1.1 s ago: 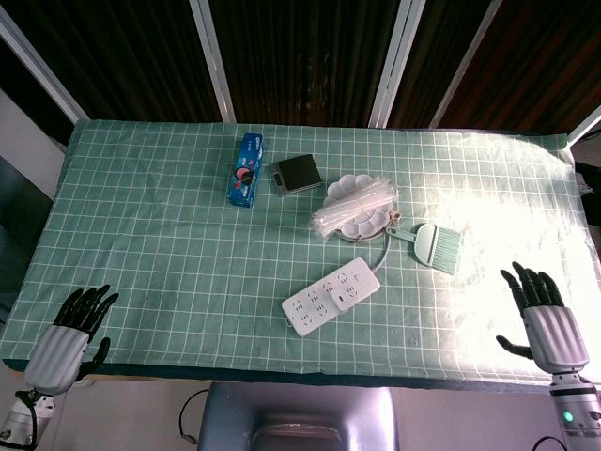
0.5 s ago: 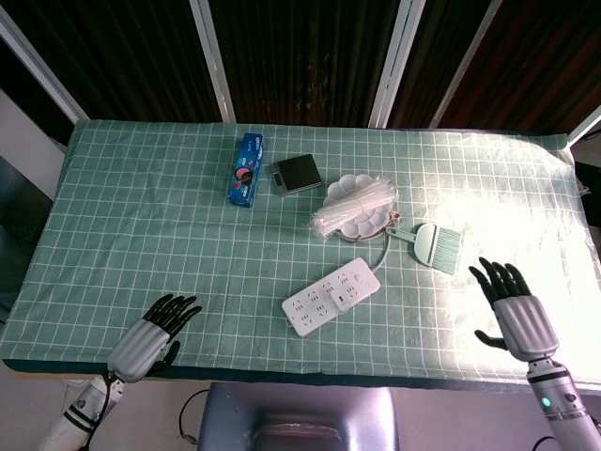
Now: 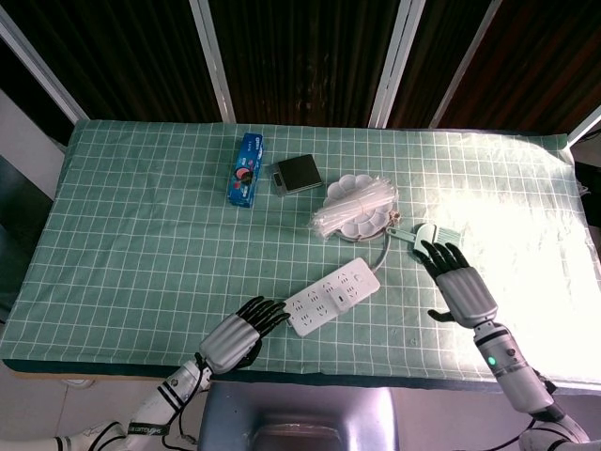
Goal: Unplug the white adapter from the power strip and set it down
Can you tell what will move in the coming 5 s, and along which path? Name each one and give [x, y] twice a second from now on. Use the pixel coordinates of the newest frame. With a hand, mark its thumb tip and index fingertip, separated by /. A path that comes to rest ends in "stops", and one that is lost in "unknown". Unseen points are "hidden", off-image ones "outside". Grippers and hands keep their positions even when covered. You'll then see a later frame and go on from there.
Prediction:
left robot hand: [260, 341]/[290, 315] [287, 345]/[316, 318] [296, 348]/[324, 322] [298, 348]/[326, 322] [297, 348]/[325, 322] [294, 351]/[324, 324] [294, 353]/[323, 326] [294, 353]/[324, 326] [294, 353]/[324, 326] [291, 351]/[321, 323] [283, 341]/[312, 312]
right robot hand: [428, 312]/[414, 251] [404, 311]/[383, 253] [381, 316]/[356, 261] [357, 318]/[327, 267] [340, 319]/[317, 283] [338, 318]/[318, 288] [339, 316]/[321, 291] [338, 315]/[324, 294] [336, 314]/[323, 292] [364, 313]/[350, 291] [407, 314]/[393, 295]

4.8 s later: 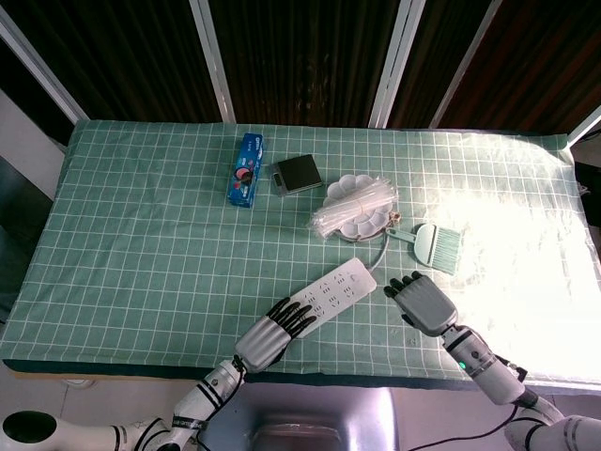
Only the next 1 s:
left robot hand: [286, 347]/[316, 318] [279, 332]/[304, 304] [223, 323]/[247, 291]
right robot hand: [403, 316]/[386, 293] [414, 312]/[405, 298] [458, 324]/[442, 276]

